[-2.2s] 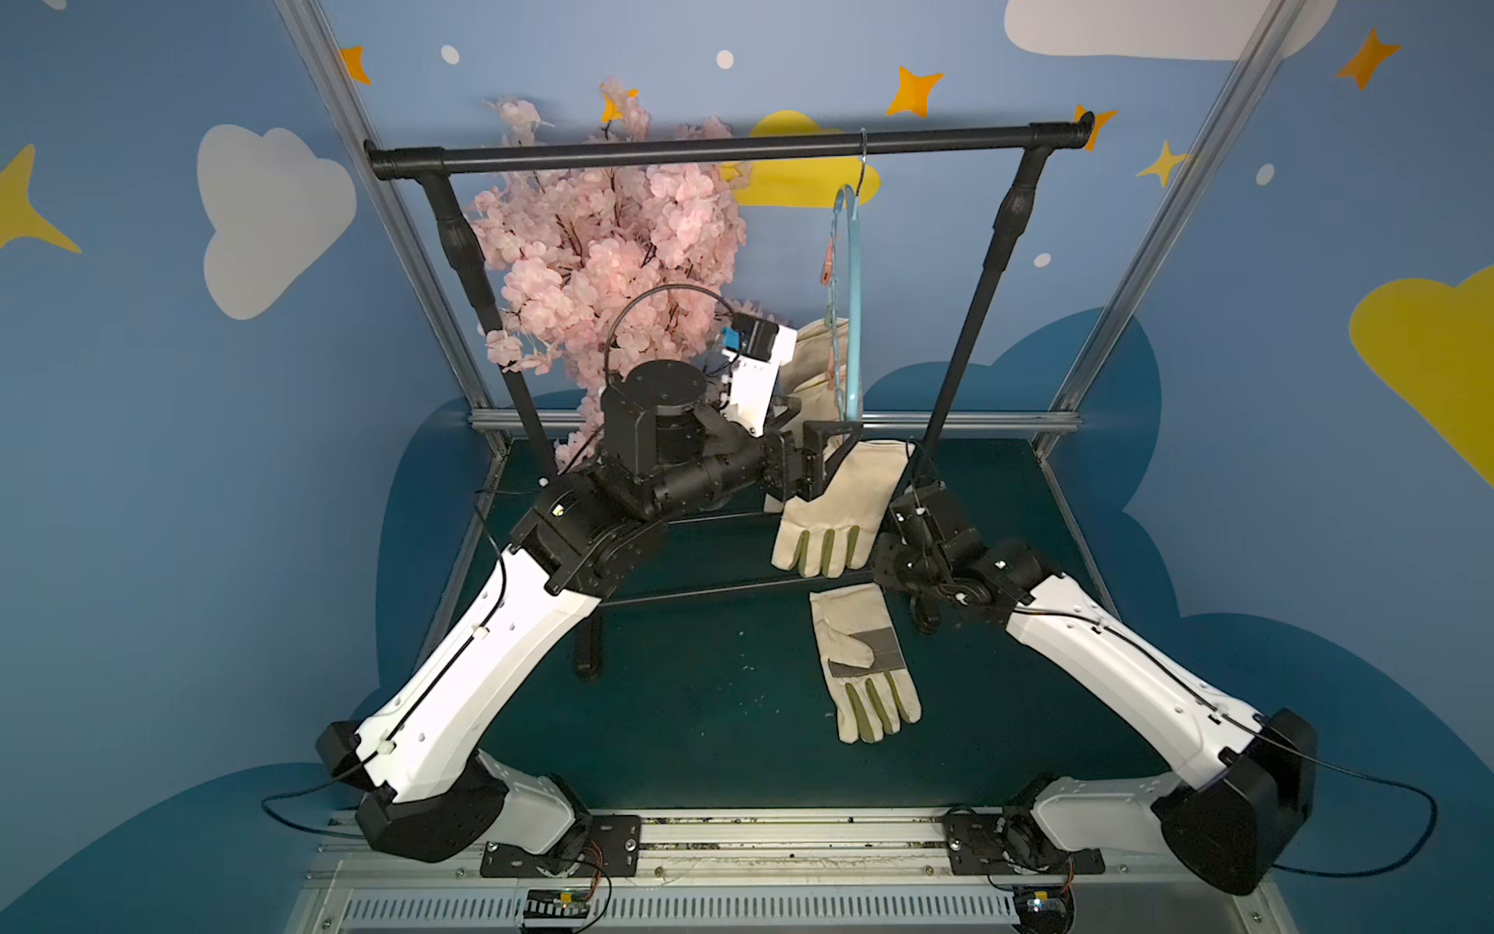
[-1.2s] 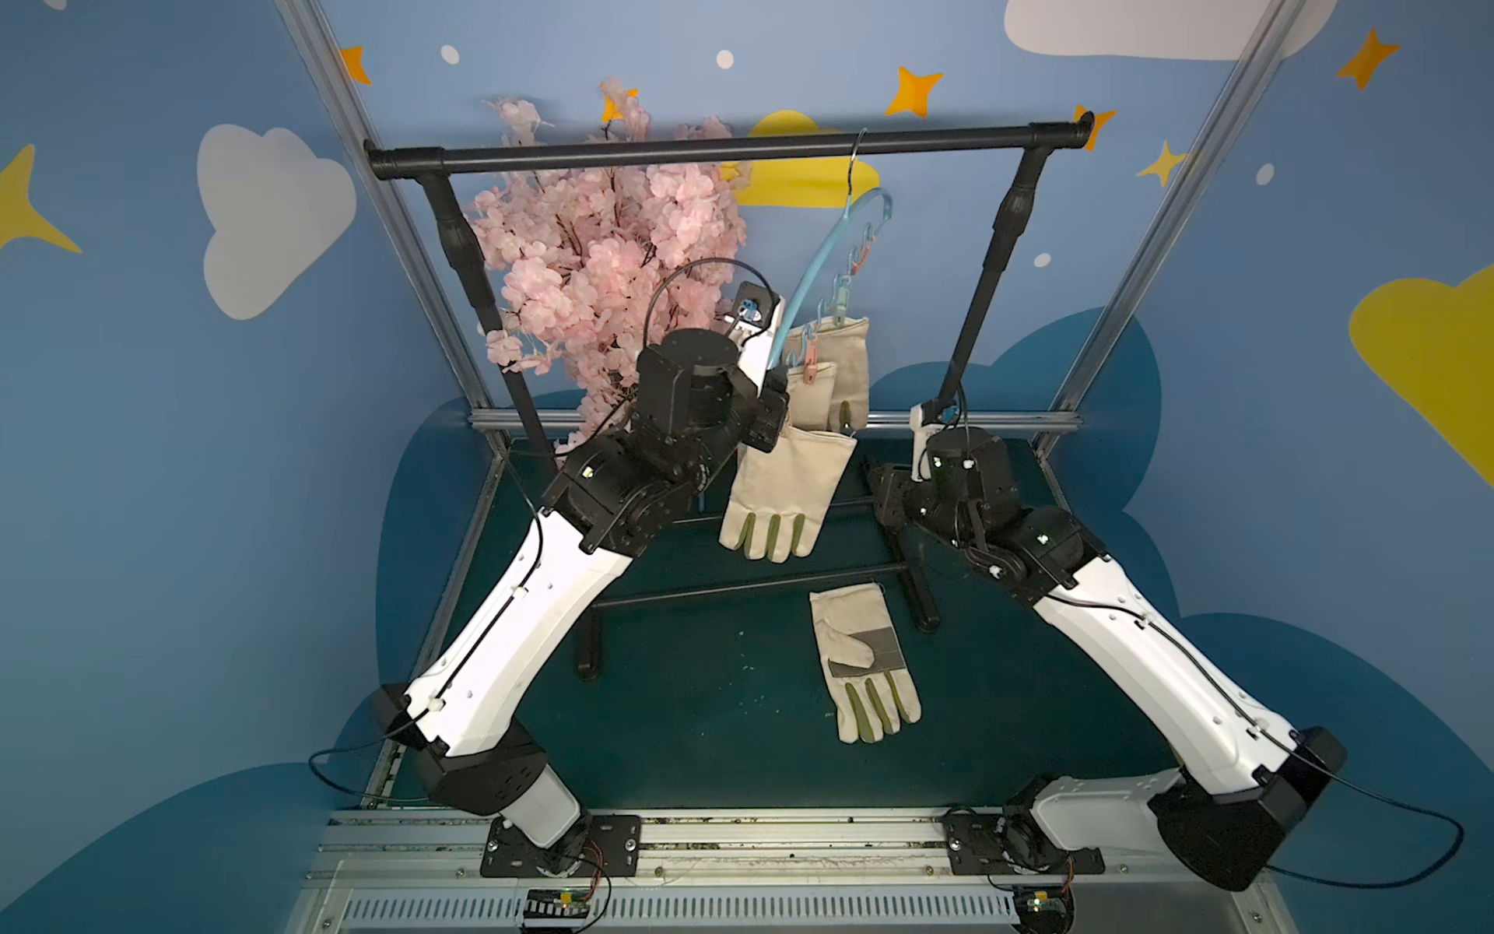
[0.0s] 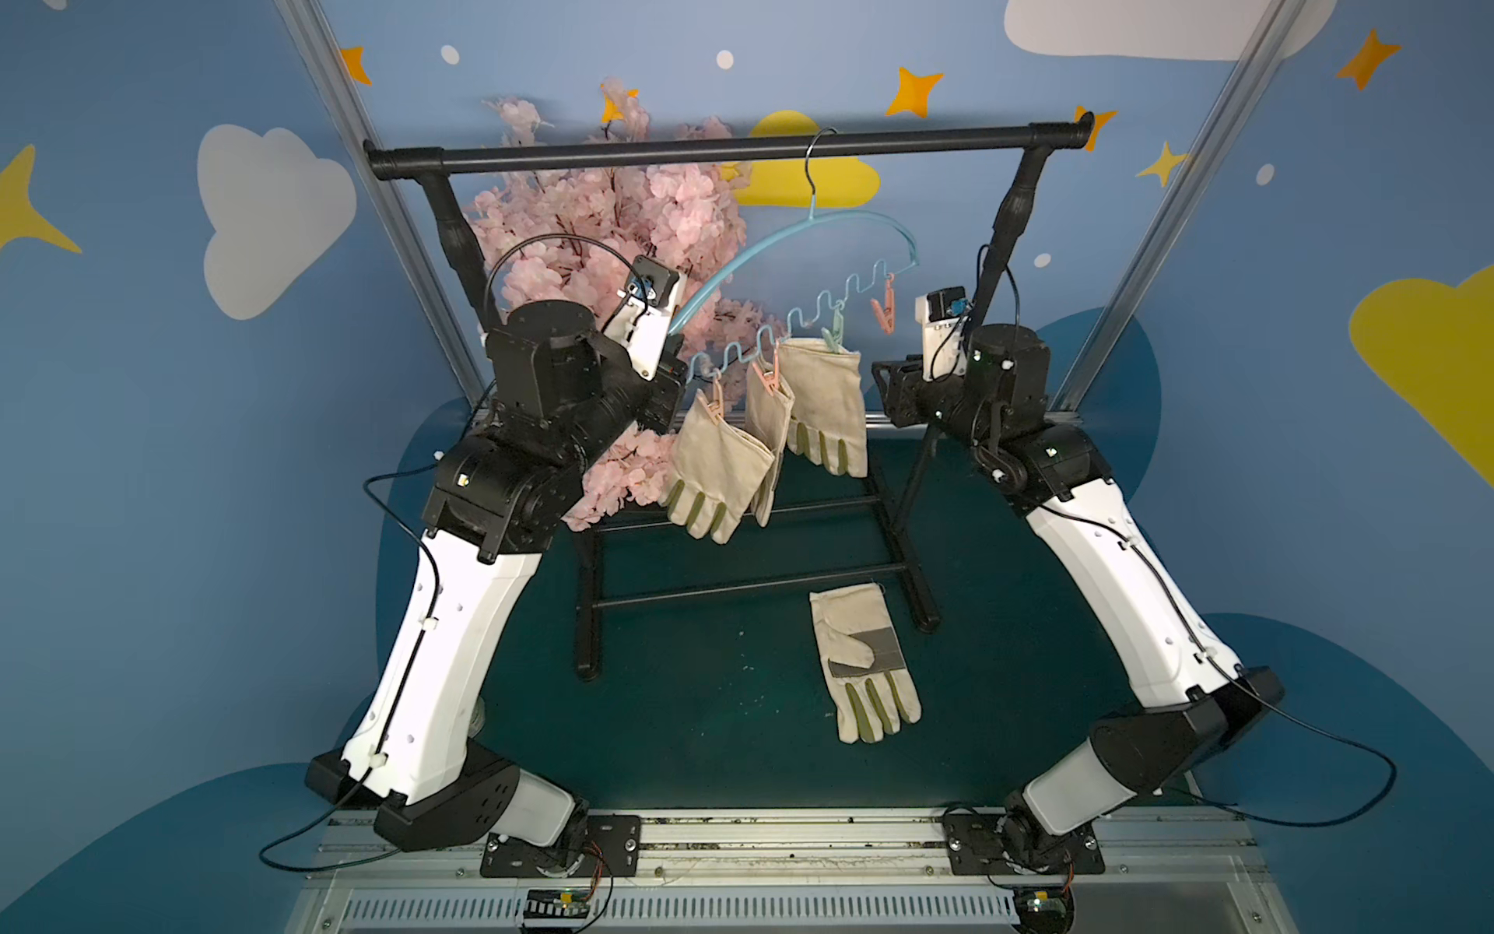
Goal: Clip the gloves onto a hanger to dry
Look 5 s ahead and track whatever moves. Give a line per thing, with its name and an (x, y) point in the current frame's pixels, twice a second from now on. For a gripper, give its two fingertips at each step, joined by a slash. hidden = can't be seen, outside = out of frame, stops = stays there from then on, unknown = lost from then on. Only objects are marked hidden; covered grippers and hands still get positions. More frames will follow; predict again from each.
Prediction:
robot's right gripper: (874, 363)/(904, 356) (848, 328)/(880, 311) (854, 308)/(887, 285) (851, 297)/(880, 276) (847, 300)/(872, 280) (848, 296)/(869, 280) (846, 297)/(868, 280) (852, 293)/(865, 283) (858, 293)/(870, 284) (852, 303)/(870, 289) (851, 305)/(871, 289)

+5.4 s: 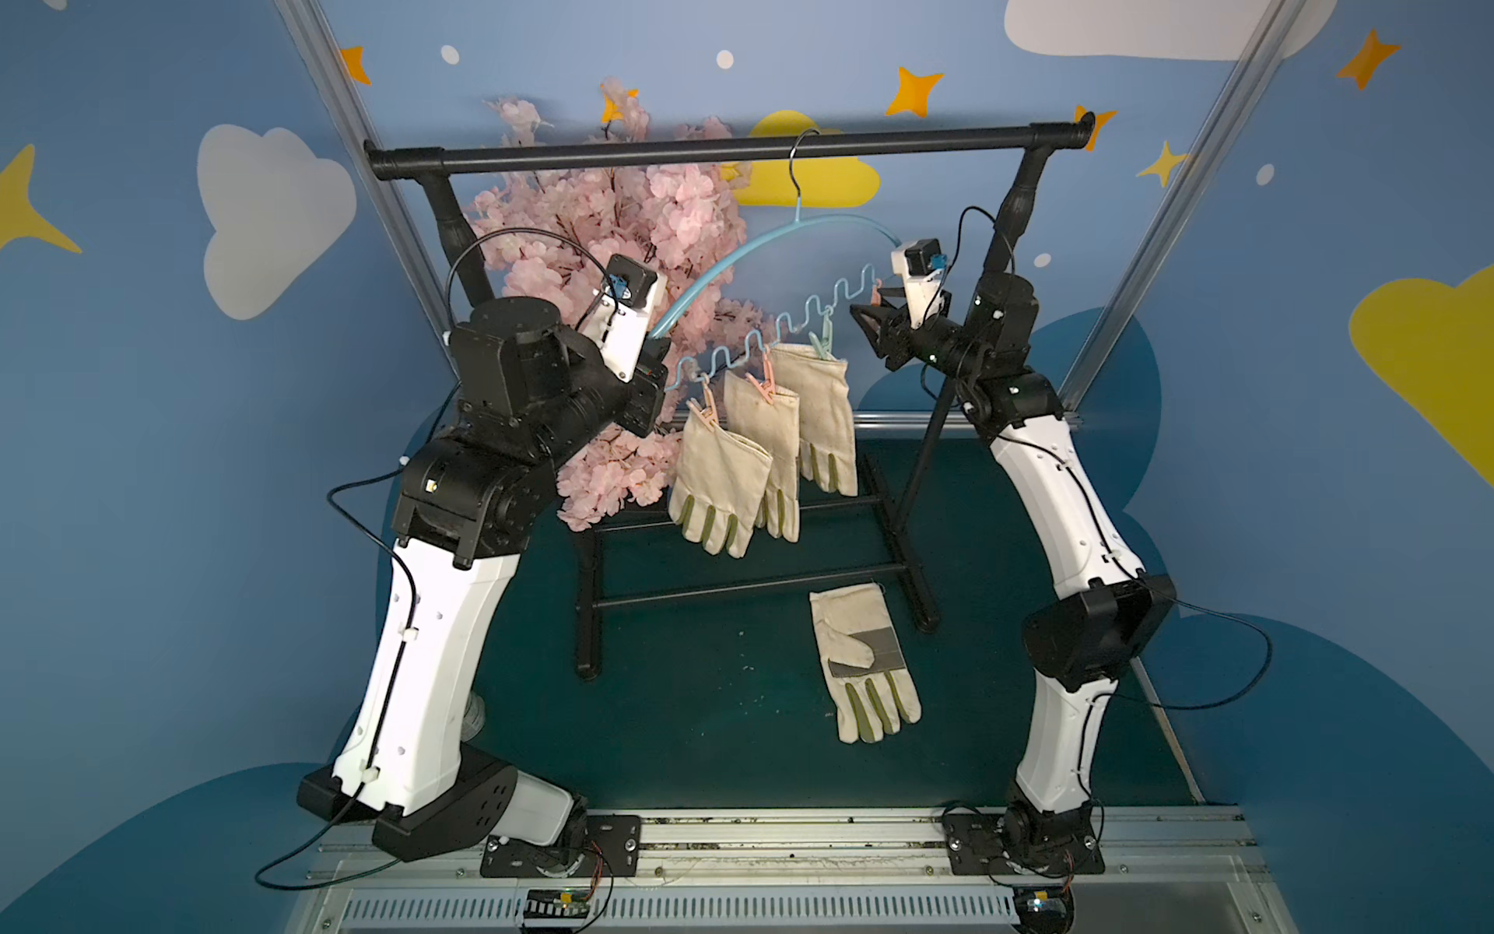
robot's left gripper: (661, 340)/(667, 344) (663, 341)/(669, 344) (663, 341)/(669, 344) (664, 341)/(670, 345) (663, 340)/(669, 344) (663, 340)/(678, 350) (637, 411)/(687, 431) (717, 600)/(744, 604) (796, 617)/(814, 617) (811, 616)/(837, 619) (811, 615)/(812, 615)

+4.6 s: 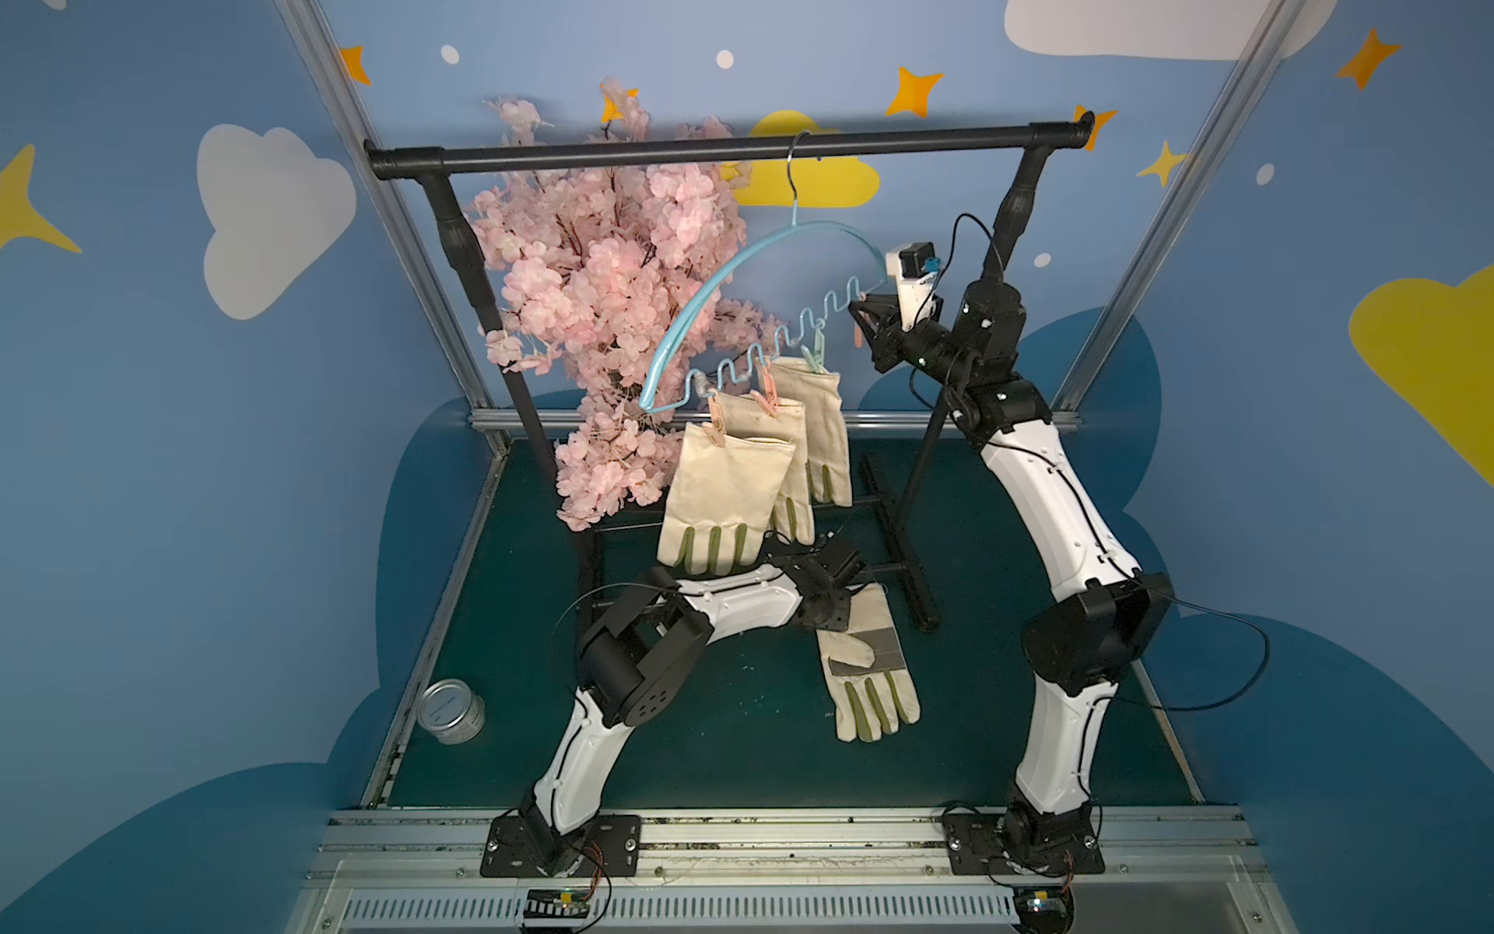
light blue clip hanger: (770, 297) (770, 297) (767, 295) (766, 294) (758, 282) (749, 270) (744, 264) stops
cream glove with gray patch: (864, 663) (839, 667) (833, 565) (865, 491) (857, 448) (843, 427) stops
cream glove with green fingers: (721, 500) (718, 495) (712, 484) (712, 479) (692, 469) (673, 458) (666, 449) stops
cream glove with green fingers: (768, 465) (766, 462) (756, 460) (754, 456) (735, 434) (723, 418) (724, 415) stops
cream glove with green fingers: (810, 432) (809, 424) (808, 426) (802, 424) (793, 415) (787, 410) stops
robot's left gripper: (814, 613)/(839, 617) (799, 617)/(799, 617) (832, 516)/(833, 516) (865, 446)/(866, 446) (828, 394)/(829, 394) (824, 379)/(825, 379) (828, 383)/(828, 383) (827, 374)/(827, 375) stops

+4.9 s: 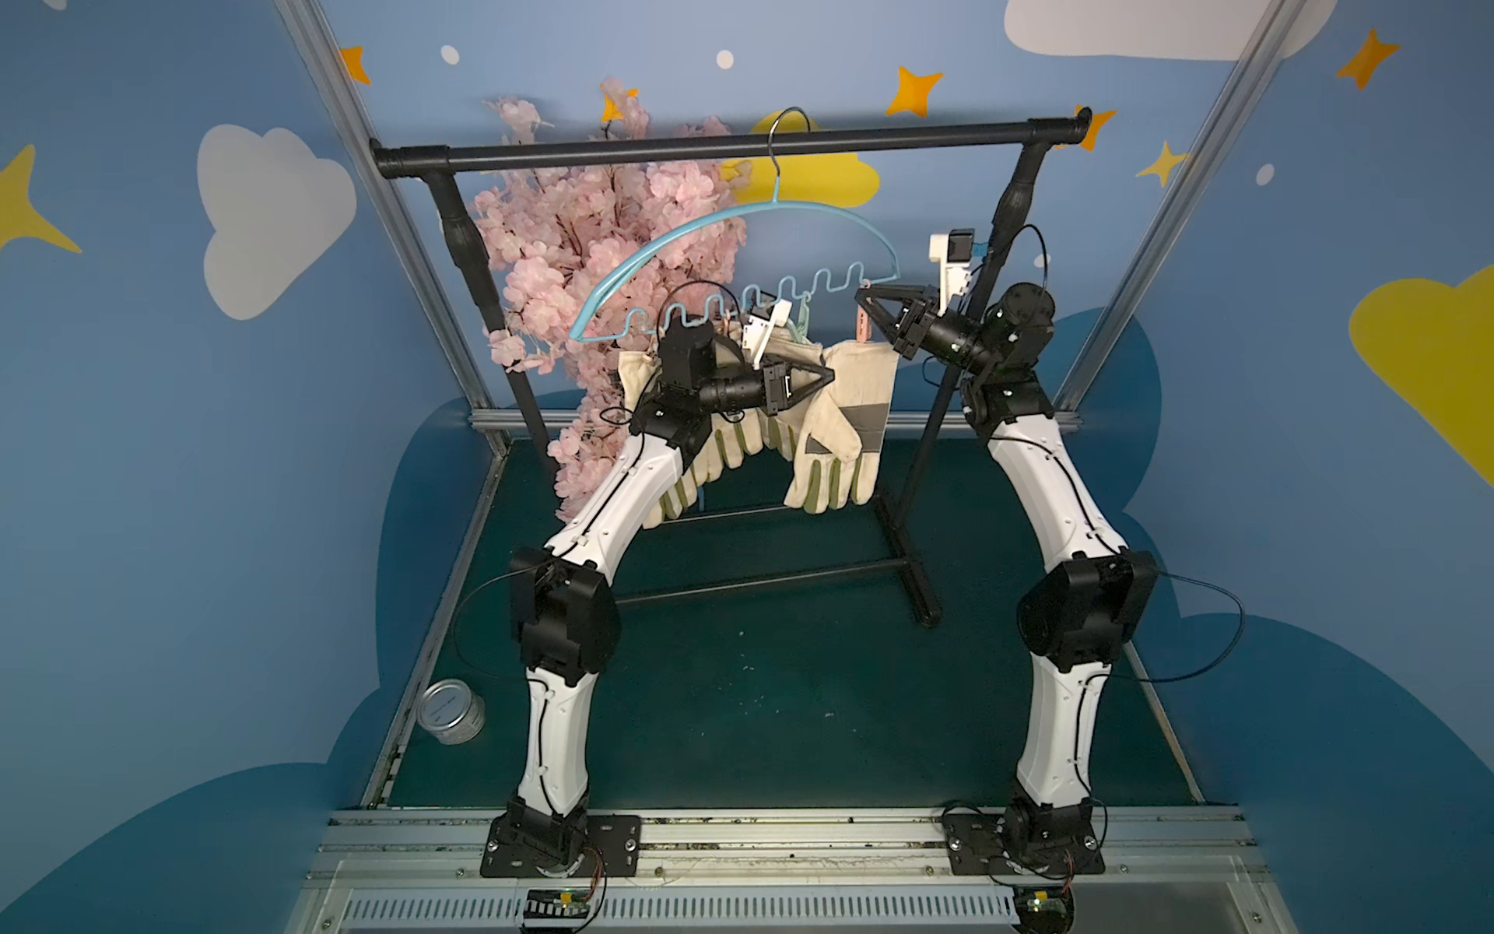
light blue clip hanger: (740, 257) (745, 252) (739, 299) (739, 319) (737, 310) (735, 309) (735, 324) (733, 330) (721, 343) stops
cream glove with green fingers: (663, 439) (665, 437) (667, 440) (666, 436) (662, 431) (659, 428) (661, 429) (661, 428) (654, 416) stops
robot's left gripper: (830, 373)/(831, 374) (834, 373)/(834, 373) (833, 378)/(833, 378) (832, 369)/(832, 369) (833, 367)/(833, 367) (831, 357)/(832, 357) (827, 358)/(829, 359) (827, 360)/(828, 360) (827, 338)/(827, 338) stops
robot's right gripper: (858, 291)/(861, 288) (861, 287)/(864, 283) (861, 287)/(863, 284) (860, 288)/(862, 285) (859, 290)/(861, 287) (856, 294)/(857, 290) (850, 301)/(855, 292) (851, 297)/(859, 285) (859, 328)/(872, 319) (856, 383)/(877, 368) (840, 393)/(858, 388)

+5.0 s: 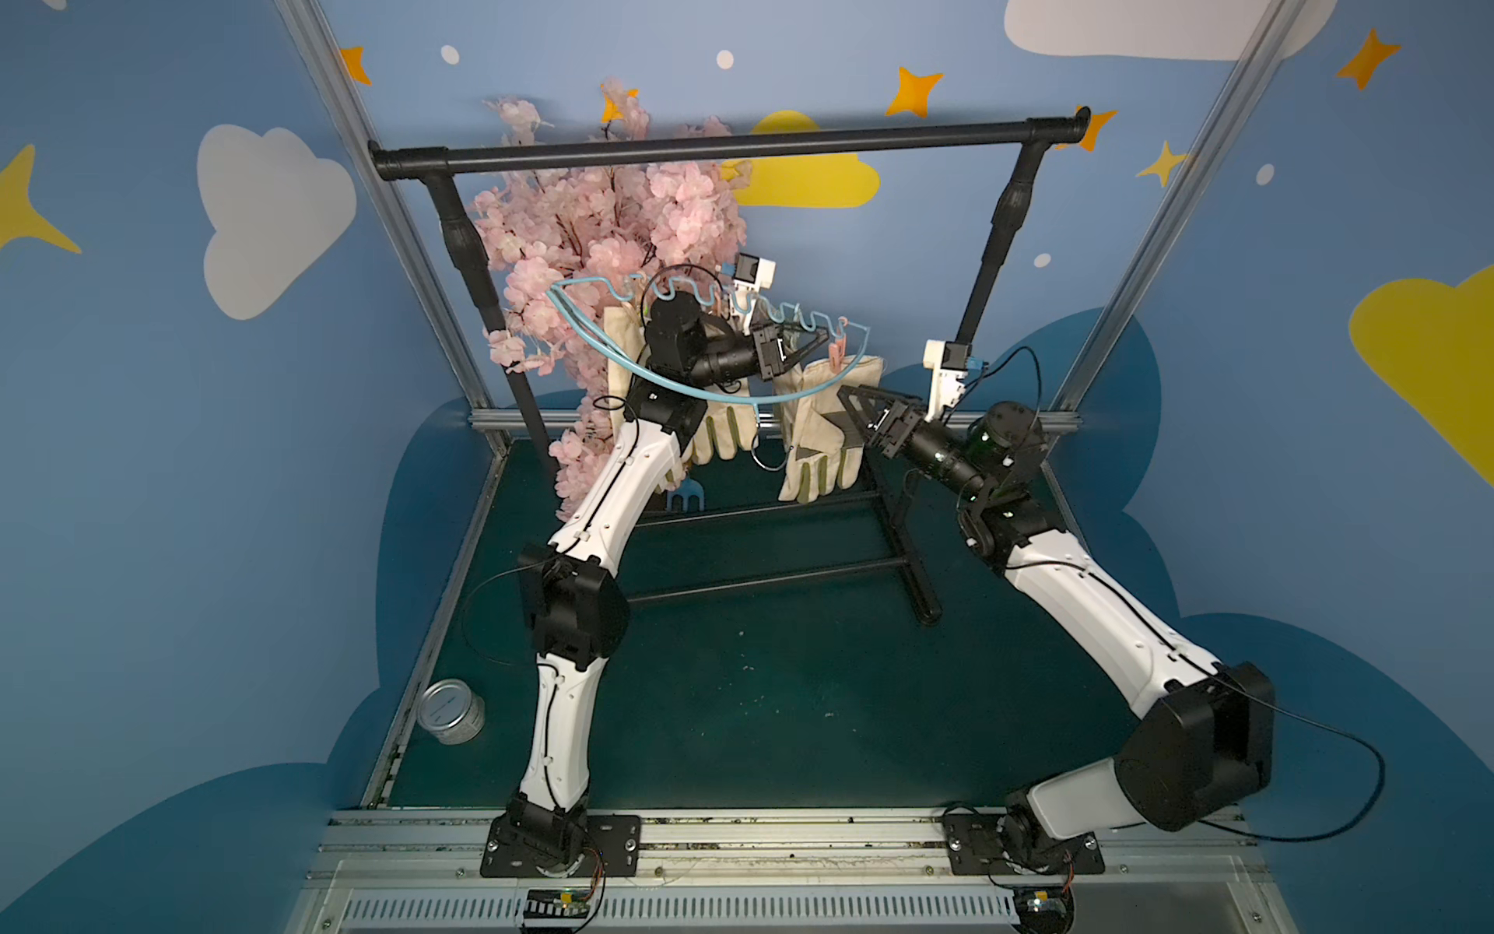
light blue clip hanger: (712, 350) (717, 349) (737, 335) (738, 347) (750, 383) (764, 421) (816, 421) (860, 403) (864, 401) (854, 409) (844, 413)
cream glove with gray patch: (829, 427) (837, 415) (868, 370) (869, 392) (867, 395) (850, 409) (881, 419) (897, 413) stops
cream glove with green fingers: (651, 404) (654, 409) (655, 422) (663, 447) (682, 488) (690, 521) (738, 552) (784, 563) (782, 590) stops
cream glove with green fingers: (721, 390) (720, 389) (713, 391) (713, 417) (728, 467) (744, 488) (787, 501) (817, 524) stops
cream glove with green fingers: (780, 392) (783, 385) (787, 362) (790, 388) (802, 413) (794, 442) (831, 446) (862, 449) (882, 432) stops
robot's left gripper: (825, 332)/(825, 332) (824, 336)/(824, 336) (819, 338)/(820, 338) (817, 387)/(835, 394) (832, 471)/(854, 484) (842, 546)/(865, 567) (850, 584)/(874, 602) (884, 600)/(904, 632) (810, 516)/(838, 547) (791, 484)/(825, 510) (767, 470)/(802, 494)
robot's right gripper: (840, 393)/(858, 388) (811, 368)/(814, 371) (822, 329)/(822, 330) (836, 331)/(835, 333) (849, 342)/(848, 346) (854, 358)/(852, 363) (883, 337)/(882, 340) (882, 322)/(882, 325) (880, 322)/(880, 324) stops

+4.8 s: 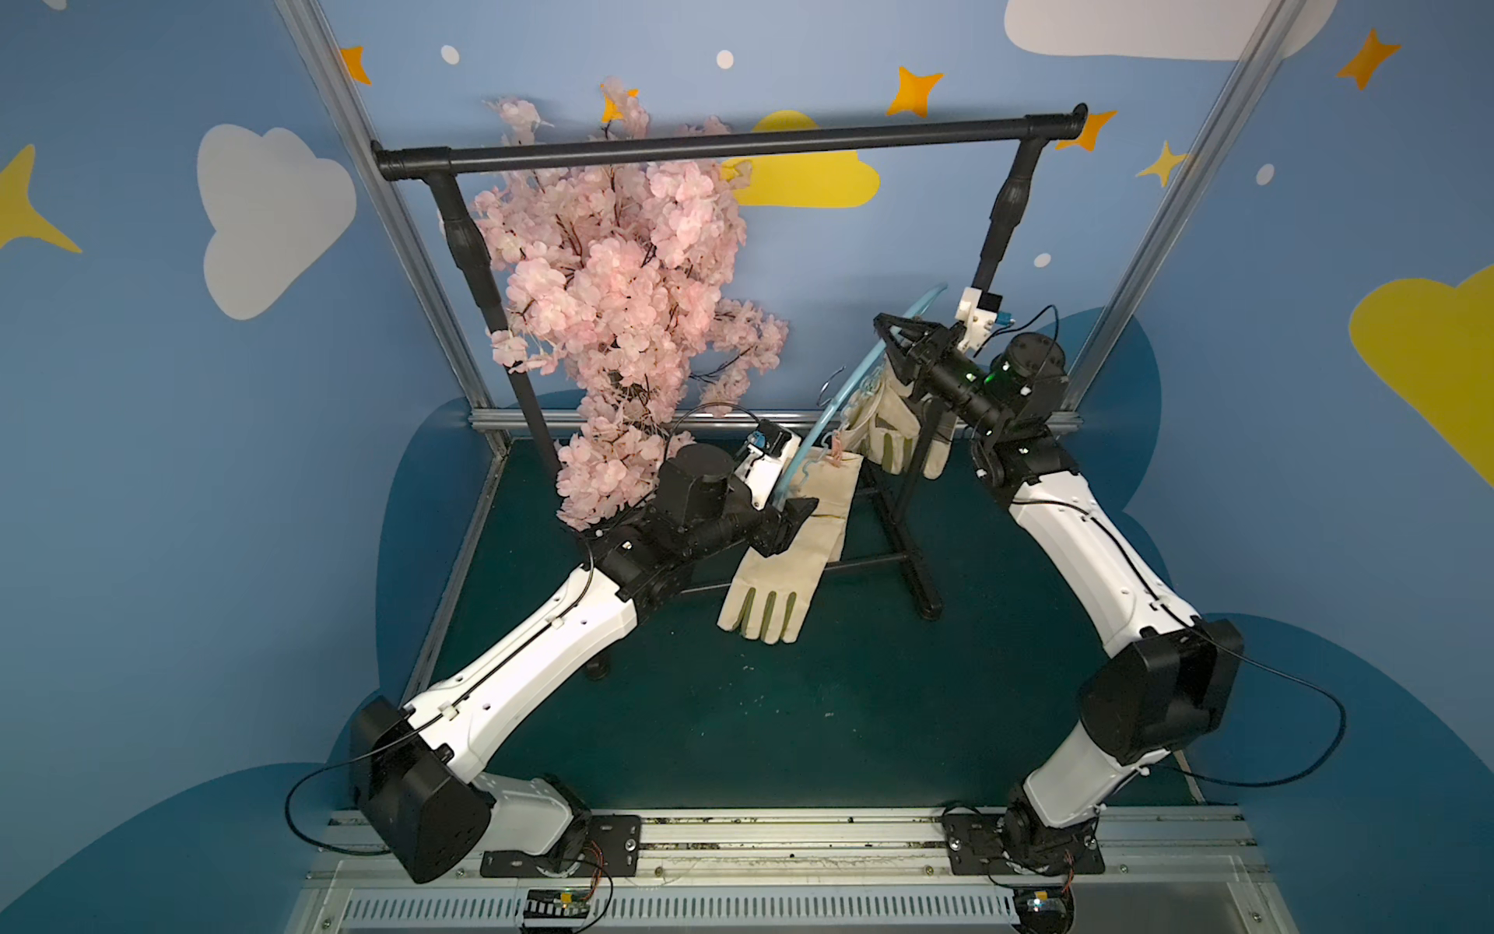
light blue clip hanger: (847, 411) (838, 416) (836, 418) (810, 348) (782, 308) (798, 233) (756, 228) (743, 250) (758, 304) (730, 309) (740, 303)
cream glove with gray patch: (910, 413) (901, 416) (899, 418) (880, 362) (829, 290) (840, 241) (802, 235) (783, 250) (787, 318) (787, 368) (832, 363)
cream glove with green fingers: (777, 577) (782, 586) (782, 588) (777, 553) (756, 504) (766, 472) (726, 456) (732, 462) (758, 515) (703, 508) (710, 495)
cream glove with green fingers: (817, 518) (817, 525) (817, 530) (810, 476) (784, 430) (789, 411) (744, 401) (748, 402) (765, 440) (727, 462) (747, 444)
cream glove with green fingers: (878, 432) (873, 437) (871, 439) (847, 395) (803, 346) (808, 301) (771, 292) (759, 308) (763, 367) (761, 396) (787, 392)
robot's left gripper: (780, 478)/(814, 503) (775, 472)/(806, 493) (794, 479)/(798, 483) (780, 411)/(786, 413) (764, 362)/(770, 364) (778, 314)/(785, 316) (732, 284)/(739, 284) (720, 294)/(757, 294) (710, 317)/(786, 325) (567, 465)/(652, 472) (510, 600)/(578, 585)
robot's right gripper: (876, 316)/(875, 318) (865, 321)/(865, 323) (866, 313)/(864, 328) (867, 319)/(865, 342) (875, 371)/(883, 371) (872, 391)/(882, 390) (871, 398)/(881, 398) (872, 398)/(882, 399) (887, 391)/(902, 392) (935, 440)/(983, 437) (944, 531)/(1001, 528)

